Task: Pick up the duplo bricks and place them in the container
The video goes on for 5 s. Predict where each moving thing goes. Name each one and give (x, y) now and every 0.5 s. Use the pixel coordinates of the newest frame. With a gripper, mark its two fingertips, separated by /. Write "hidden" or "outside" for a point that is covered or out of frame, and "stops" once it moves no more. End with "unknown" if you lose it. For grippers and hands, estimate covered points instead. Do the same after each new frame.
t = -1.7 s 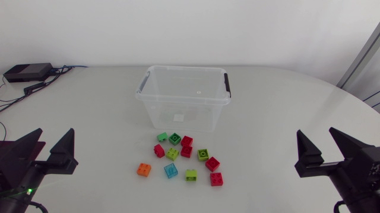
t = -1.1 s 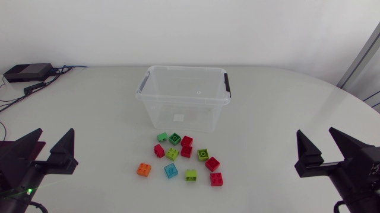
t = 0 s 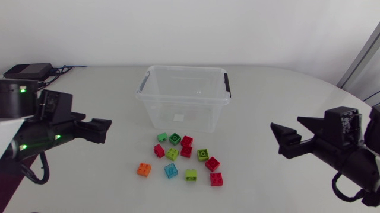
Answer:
orange duplo brick: (144, 170) (144, 170) (144, 171) (145, 169) (145, 149) (152, 112) (161, 88) (170, 108) (173, 107) stops
red duplo brick: (216, 179) (216, 179) (216, 179) (216, 179) (216, 179) (215, 182) (216, 181) (223, 160) (220, 103) (211, 80) (204, 108)
robot's left gripper: (86, 118)/(113, 125) (129, 144)/(136, 170) (144, 165)/(141, 190) (147, 177)/(144, 189) (146, 145)/(144, 157) (150, 94)/(152, 104) (161, 79)/(165, 87) (140, 66)/(155, 86) (138, 127)/(149, 148) (148, 145)/(159, 164) (157, 148)/(165, 160)
robot's right gripper: (268, 127)/(296, 120) (255, 146)/(276, 139) (240, 180)/(249, 155) (229, 203)/(229, 174) (223, 202)/(223, 175) (217, 196)/(217, 171) (218, 194)/(217, 184) (223, 170)/(223, 159) (217, 108)/(221, 99) (207, 77)/(213, 70) (208, 81)/(222, 66)

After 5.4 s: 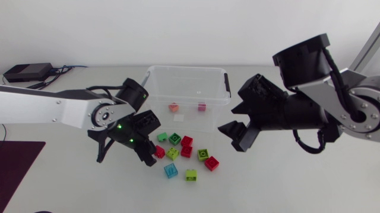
red duplo brick: (211, 163) (211, 163) (211, 163) (217, 154) (220, 138) (211, 81) (201, 93) (190, 122) (184, 122) stops
red duplo brick: (159, 152) (159, 152) (159, 152) (159, 152) (159, 152) (159, 152) (158, 151) (157, 150) hidden hidden (156, 98)
robot's left gripper: (150, 147)/(155, 155) (154, 88)/(161, 96) (170, 78)/(177, 85) (161, 76)/(178, 88) (144, 101)/(162, 119) (141, 147)/(156, 165) (154, 149)/(164, 161) (147, 129)/(153, 135) (146, 144)/(161, 158) (151, 152)/(157, 157) (151, 98)/(158, 104)
robot's right gripper: (218, 134)/(232, 115) (212, 169)/(224, 151) (207, 173)/(218, 158) (215, 162)/(221, 155) (219, 148)/(225, 140) (211, 83)/(219, 78) (199, 80)/(207, 76) (206, 76)/(229, 63) (211, 107)/(233, 91) (214, 135)/(232, 117) (209, 174)/(215, 151)

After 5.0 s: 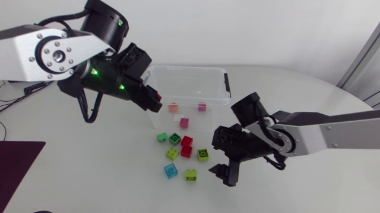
red duplo brick: (202, 106) (202, 106) (202, 106) (202, 106) (202, 106) (189, 109) (185, 110) stops
red duplo brick: (184, 122) (184, 122) (184, 122) (184, 122) (184, 122) (183, 123) (183, 123) (183, 123) (184, 122) (187, 119) (189, 116)
red duplo brick: (156, 98) (162, 104) (169, 110) (173, 114) (173, 114) (173, 114) hidden hidden (173, 114) stops
lime duplo brick: (203, 155) (205, 150) (206, 145) (209, 124) (213, 76) (202, 115) (199, 116) stops
translucent blue duplo brick: (171, 170) (171, 170) (171, 170) (171, 170) (171, 170) (171, 170) hidden hidden hidden hidden (177, 119)
robot's left gripper: (151, 98)/(158, 104) (165, 70)/(172, 75) (167, 80)/(181, 88) (142, 75)/(161, 94) (153, 139)/(162, 166) (163, 158)/(170, 183) (172, 169)/(176, 179) (163, 164)/(165, 173) (164, 99)/(170, 107) (183, 79)/(189, 85) (165, 67)/(182, 83)
robot's right gripper: (209, 174)/(215, 151) (203, 166)/(207, 145) (203, 166)/(204, 157) (211, 127)/(213, 118) (211, 84)/(216, 78) (206, 84)/(220, 71) (218, 134)/(233, 109) (212, 182)/(220, 152) (198, 191)/(202, 164) (192, 187)/(193, 168) (198, 178)/(199, 171)

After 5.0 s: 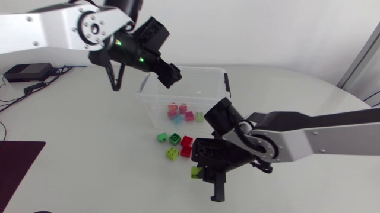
red duplo brick: (186, 151) (186, 151) (186, 151) (186, 151) (186, 151) (186, 151) (186, 151) (186, 152) (186, 152) (192, 144) (202, 124)
lime duplo brick: (197, 173) (208, 113) (211, 85) (207, 104) (207, 117) (207, 117) (207, 117) (207, 117) hidden hidden (207, 117)
green duplo brick: (162, 137) (162, 137) (162, 137) (162, 137) hidden (154, 119) (153, 91) (156, 73) (156, 69) (159, 85) (163, 112)
robot's left gripper: (165, 67)/(182, 83) (134, 118)/(146, 142) (147, 124)/(158, 147) (155, 128)/(165, 149) (159, 132)/(162, 139) (151, 128)/(155, 134) (149, 79)/(154, 85) (154, 72)/(159, 77) (153, 65)/(158, 70) (156, 64)/(160, 68) (156, 69)/(169, 81)
robot's right gripper: (198, 178)/(199, 171) (217, 114)/(220, 108) (210, 79)/(214, 74) (200, 79)/(217, 64) (210, 110)/(228, 89) (200, 159)/(211, 136) (189, 163)/(198, 144) (186, 161)/(194, 142) (185, 162)/(190, 148) (190, 165)/(193, 157) (204, 129)/(208, 121)

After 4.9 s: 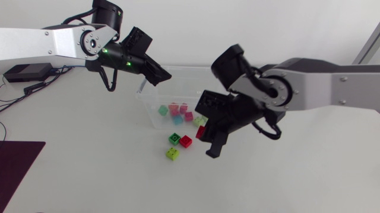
red duplo brick: (202, 133) (203, 88) (202, 92) (204, 109) (205, 111) (205, 111) hidden hidden hidden (205, 109) (205, 109)
red duplo brick: (185, 141) (185, 141) (185, 141) (185, 141) (185, 141) (185, 141) (185, 141) (188, 137) (192, 131) (196, 125) (204, 89)
lime duplo brick: (172, 154) (172, 154) (172, 154) hidden hidden hidden hidden hidden hidden (162, 114) (164, 114)
green duplo brick: (163, 110) (166, 119) hidden hidden hidden (167, 122) stops
robot's left gripper: (160, 69)/(172, 80) (150, 107)/(163, 126) (162, 135)/(173, 155) (167, 146)/(177, 163) (170, 155)/(174, 161) (155, 121)/(161, 128) (153, 93)/(159, 99) (160, 72)/(166, 77) (159, 70)/(165, 75) (163, 76)/(177, 85) (148, 94)/(165, 111)
robot's right gripper: (201, 143)/(205, 135) (204, 80)/(210, 73) (195, 79)/(206, 70) (200, 84)/(218, 69) (209, 135)/(226, 118) (195, 154)/(209, 138) (184, 149)/(198, 135) (181, 150)/(192, 139) (183, 151)/(188, 146) (193, 141)/(199, 135) (206, 92)/(214, 87)

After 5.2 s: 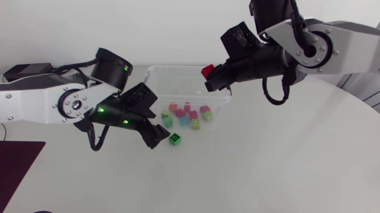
red duplo brick: (208, 72) (204, 118) (207, 122) stops
green duplo brick: (175, 139) (175, 139) (175, 139) (177, 139) (178, 133) (166, 93) (169, 81) (169, 79) (167, 92) (164, 104) (162, 111)
robot's left gripper: (155, 119)/(170, 139) (163, 136)/(176, 155) (164, 139)/(177, 156) (170, 137)/(182, 152) (175, 141)/(181, 148) (161, 96)/(169, 102) (165, 77)/(173, 81) (166, 78)/(176, 83) (123, 42)/(152, 54) (47, 63)/(87, 76) (19, 103)/(63, 116)
robot's right gripper: (207, 82)/(214, 77) (202, 77)/(221, 67) (251, 68)/(283, 55) (291, 104)/(328, 91) (312, 122)/(353, 111) (303, 135)/(340, 124) (287, 133)/(321, 124) (286, 136)/(320, 127) (287, 137)/(322, 128) stops

